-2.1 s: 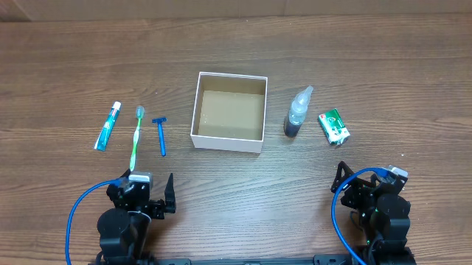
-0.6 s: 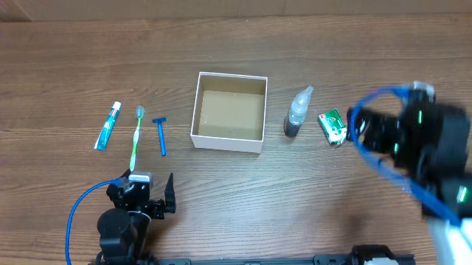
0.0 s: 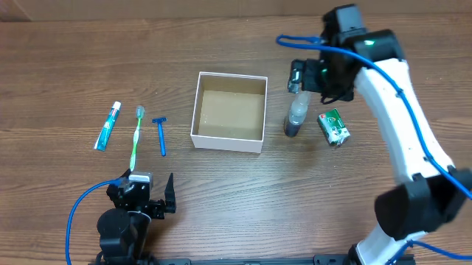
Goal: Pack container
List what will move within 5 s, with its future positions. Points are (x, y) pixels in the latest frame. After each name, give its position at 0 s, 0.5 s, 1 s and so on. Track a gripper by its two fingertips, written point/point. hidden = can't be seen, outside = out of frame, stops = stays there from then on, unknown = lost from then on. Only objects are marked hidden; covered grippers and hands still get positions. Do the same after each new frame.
clear pump soap bottle: (297, 113) (297, 113) (297, 113) (291, 104) (270, 96) (254, 97) (258, 95) (245, 97) (239, 99) stops
robot's right gripper: (290, 87)/(326, 93) (289, 104)/(312, 107) (290, 112)/(307, 114) (297, 107)/(313, 109) (251, 98)/(268, 99) (256, 92)/(271, 95) (257, 93)/(276, 95) (265, 81)/(303, 83) (337, 82)/(372, 95) (328, 113)/(357, 123) (319, 127)/(344, 132)

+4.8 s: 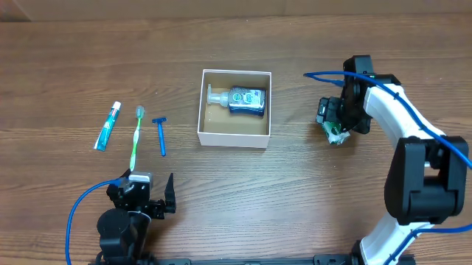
green soap packet: (333, 127) (331, 131) (323, 112) (251, 83) (248, 109) (246, 124) stops
robot's left gripper: (132, 171)/(171, 175) (132, 171)/(171, 175) (132, 171)/(171, 175) (132, 171)/(171, 175) (132, 171)/(171, 175) (134, 164)/(174, 169) (135, 155)/(173, 157) (112, 98)/(154, 99) (84, 120)/(121, 115) (98, 115)/(128, 116) (113, 120)/(126, 120)
robot's right gripper: (320, 121)/(350, 127) (323, 132)/(339, 135) (312, 108)/(328, 111) (251, 99)/(264, 89) (248, 115)/(267, 95) (277, 86)/(313, 90) (307, 78)/(338, 99) stops

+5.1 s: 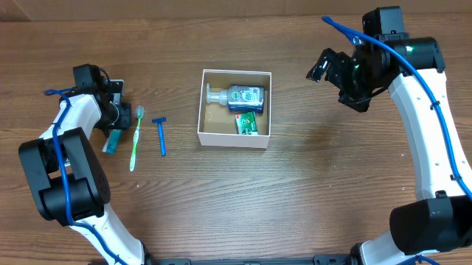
teal toothpaste tube: (115, 130) (124, 129) (204, 76) (229, 116) stops
green toothbrush: (136, 138) (136, 138) (136, 138) (136, 138) (136, 138) (136, 138) (140, 133) (172, 96) (234, 91) (238, 113) (241, 126)
robot's left gripper: (119, 121)/(129, 121) (128, 119)/(129, 119) (215, 61)/(219, 62) (240, 79)/(248, 84) (130, 97)/(151, 95) (132, 129)/(152, 125) (138, 132)/(142, 131) (145, 84)/(145, 84) (242, 77)/(245, 80) (184, 91)/(208, 103) (152, 120)/(173, 119)

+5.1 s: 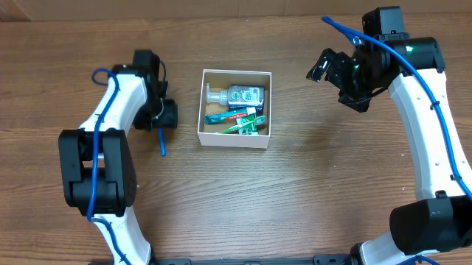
blue razor: (161, 135) (160, 131) (172, 121) (211, 121) (249, 121) stops
robot's left gripper: (154, 127)/(174, 126) (165, 134)/(167, 134) (170, 93)/(170, 93) (207, 83)/(240, 96) (86, 69)/(138, 62) stops
robot's right gripper: (308, 78)/(339, 99) (308, 78)/(339, 99) (308, 78)/(339, 99) (308, 78)/(339, 99) (308, 77)/(339, 99) (303, 77)/(336, 96) (374, 73)/(415, 95) (351, 146)/(384, 160) (339, 166)/(370, 179) stops

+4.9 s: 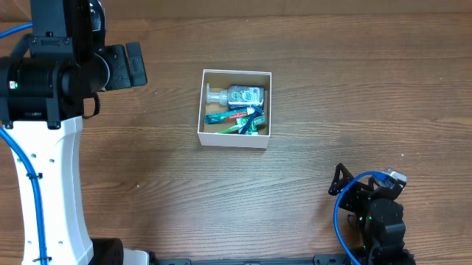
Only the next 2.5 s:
robot's left gripper: (87, 71)/(138, 63) (68, 88)/(123, 82) (119, 164)/(158, 159) stops

